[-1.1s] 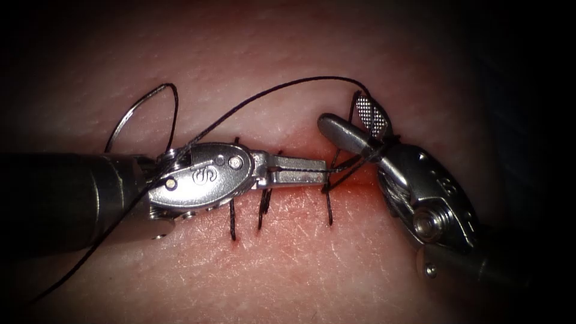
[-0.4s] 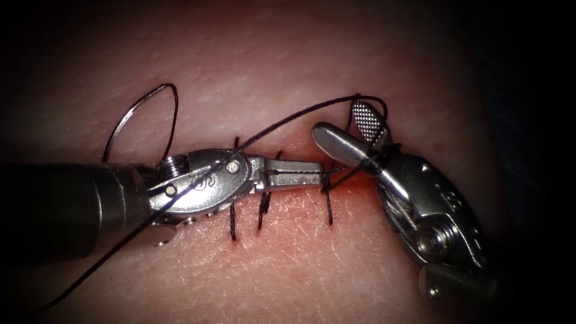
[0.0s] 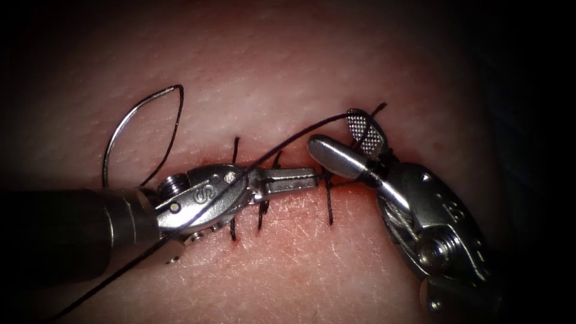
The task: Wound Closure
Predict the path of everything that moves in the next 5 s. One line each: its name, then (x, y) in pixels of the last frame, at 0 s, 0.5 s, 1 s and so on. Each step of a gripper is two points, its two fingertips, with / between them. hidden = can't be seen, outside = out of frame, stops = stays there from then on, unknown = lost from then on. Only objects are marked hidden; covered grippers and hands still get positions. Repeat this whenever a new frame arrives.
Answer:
curved suture needle: (125, 123) (140, 133) (157, 148) (161, 154) (165, 160) (169, 166) (166, 158) (165, 144) (164, 137) (161, 133) (161, 132)
black suture thread: (248, 166) (248, 164) (234, 153) (236, 164) (238, 176) (239, 187) (261, 200) (271, 199) (275, 196) (288, 196) (288, 196)
left gripper: (314, 172)/(316, 183) (309, 168)/(311, 179) (299, 167)/(301, 180) (305, 176)/(307, 189) (312, 184)/(313, 197) (319, 193)/(319, 206) (328, 198)/(327, 212) (342, 197)/(340, 209) (350, 186)/(349, 199) stops
right gripper: (311, 141)/(352, 112) (308, 146)/(346, 112) (306, 149)/(342, 112) (310, 149)/(347, 115) (315, 149)/(352, 117) (320, 149)/(356, 120) (333, 133)/(367, 115) (337, 125)/(369, 110) (355, 135)/(383, 126) (351, 134)/(369, 135) (353, 123)/(361, 126)

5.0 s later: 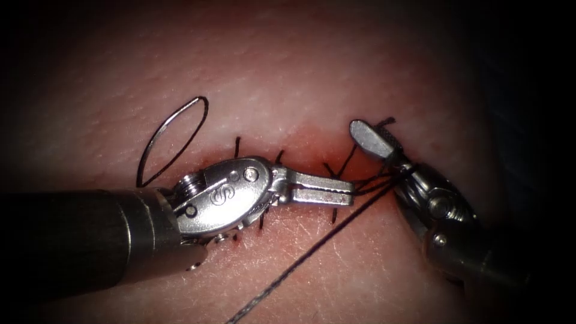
curved suture needle: (161, 132) (164, 132) (158, 129) (149, 113) (130, 84) (104, 59) (88, 43) hidden (104, 88) stops
black suture thread: (288, 196) (292, 196) (282, 194) (263, 174) (235, 138) (202, 118) (184, 108) (175, 110) (167, 112) stops
left gripper: (353, 186)/(351, 200) (357, 189)/(356, 202) (345, 180)/(344, 193) (329, 148)/(329, 160) (315, 100)/(316, 110) (300, 61)/(301, 71) (295, 34)/(295, 43) (293, 14)/(293, 23) outside outside outside
right gripper: (353, 123)/(361, 126) (355, 117)/(361, 119) (365, 130)/(371, 130) (359, 144)/(365, 141) (351, 154)/(357, 150) (342, 168)/(347, 163) (337, 183)/(343, 176) (327, 203)/(333, 196) (325, 211)/(330, 205) (324, 215)/(330, 209) (325, 221)/(330, 214)

